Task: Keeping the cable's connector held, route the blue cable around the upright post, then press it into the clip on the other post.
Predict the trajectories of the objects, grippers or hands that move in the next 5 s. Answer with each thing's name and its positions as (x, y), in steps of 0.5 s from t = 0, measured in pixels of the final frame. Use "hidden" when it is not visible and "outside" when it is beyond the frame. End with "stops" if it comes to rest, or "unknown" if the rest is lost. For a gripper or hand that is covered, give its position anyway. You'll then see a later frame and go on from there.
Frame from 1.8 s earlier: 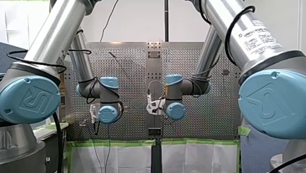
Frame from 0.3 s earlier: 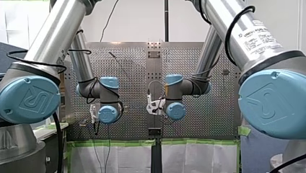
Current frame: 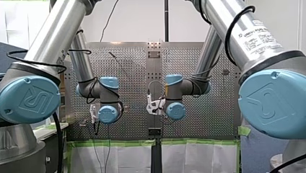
robot's left gripper: (120, 106) (120, 106) (120, 106) (120, 106) (120, 106) (120, 106) (120, 106) (118, 113) (118, 113) (118, 113) (117, 110)
robot's right gripper: (164, 102) (164, 102) (164, 102) (164, 102) (164, 102) (164, 102) (164, 102) (164, 102) (163, 103) (164, 120) (166, 120)

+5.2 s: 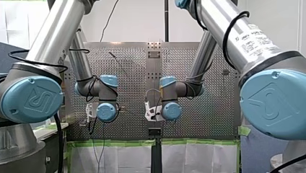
blue cable: (106, 134) (104, 126) (103, 120) (101, 112) (98, 105) (98, 101) (97, 101) (94, 102) (91, 101) (93, 102) (99, 106)
robot's left gripper: (116, 107) (112, 97) (112, 78) (110, 58) (108, 39) (106, 36) (103, 40) (98, 47) (101, 55) (103, 60) (108, 68)
robot's right gripper: (163, 112) (156, 90) (152, 74) (148, 63) (147, 54) (145, 42) (144, 37) (142, 46) (144, 48) (144, 60) (145, 76)

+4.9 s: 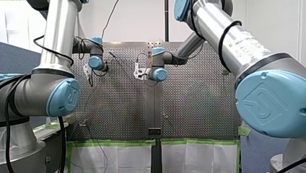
blue cable: (97, 105) (105, 107) (117, 108) (118, 108) (118, 109) (119, 109) (120, 109) (120, 108) (120, 107) stops
robot's left gripper: (107, 67) (108, 70) (110, 75) (110, 76) (110, 76) (110, 76) (110, 76) (110, 76) (110, 76) (109, 76) (107, 76)
robot's right gripper: (144, 73) (146, 84) (148, 97) (151, 114) (153, 130) (161, 145) (167, 151) (174, 153) (178, 143) (182, 139) (185, 135)

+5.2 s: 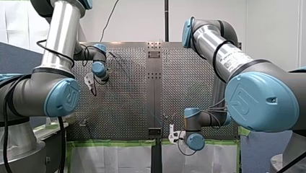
robot's left gripper: (106, 78) (109, 79) (110, 82) (108, 79) (104, 78) (100, 78) (100, 74) (103, 68) (104, 61) (103, 50) (103, 46)

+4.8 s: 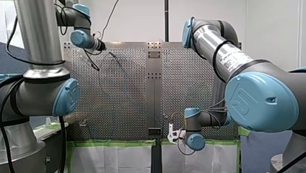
robot's left gripper: (103, 45) (101, 41) (101, 34) (105, 46) (107, 49) (109, 46) (107, 47) (105, 47) (106, 47) (117, 41) (127, 44)

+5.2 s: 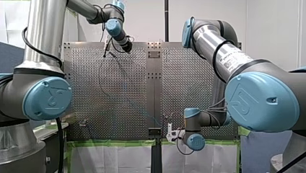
robot's left gripper: (131, 48) (129, 53) (125, 60) (126, 63) (126, 72) (126, 77) (125, 87) (127, 94) (131, 104) (135, 107) (141, 112)
robot's right gripper: (181, 133) (181, 133) (181, 133) (180, 133) (181, 133) (181, 133) (181, 133) (180, 133) (180, 133) (177, 131) (175, 130)

